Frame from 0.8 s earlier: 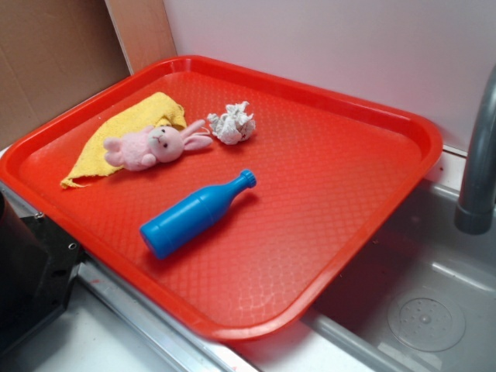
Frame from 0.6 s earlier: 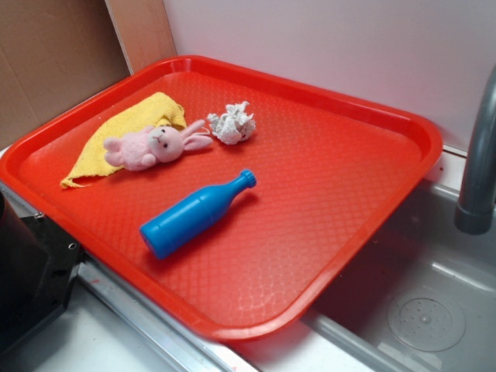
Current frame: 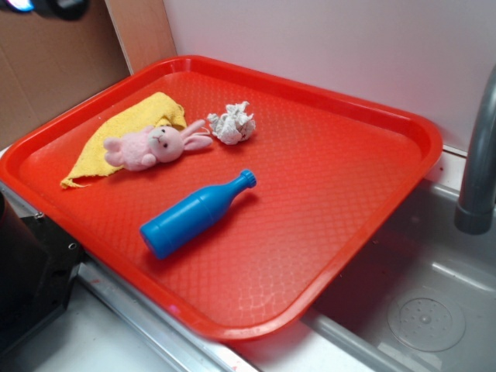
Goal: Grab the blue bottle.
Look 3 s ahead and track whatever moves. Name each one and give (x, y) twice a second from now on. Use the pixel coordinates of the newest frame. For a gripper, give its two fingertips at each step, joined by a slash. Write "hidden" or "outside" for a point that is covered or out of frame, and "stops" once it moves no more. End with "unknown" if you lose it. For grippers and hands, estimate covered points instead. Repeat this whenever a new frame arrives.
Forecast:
blue plastic bottle: (195, 215) (195, 215) (195, 215) (199, 219) (206, 211) (192, 165) (177, 118)
robot's right gripper: (33, 12)/(74, 15) (115, 69)/(167, 71) (168, 138)/(223, 149) (184, 202)/(238, 224) (187, 231)/(235, 254) (179, 219)/(222, 238) (157, 125)/(199, 139)

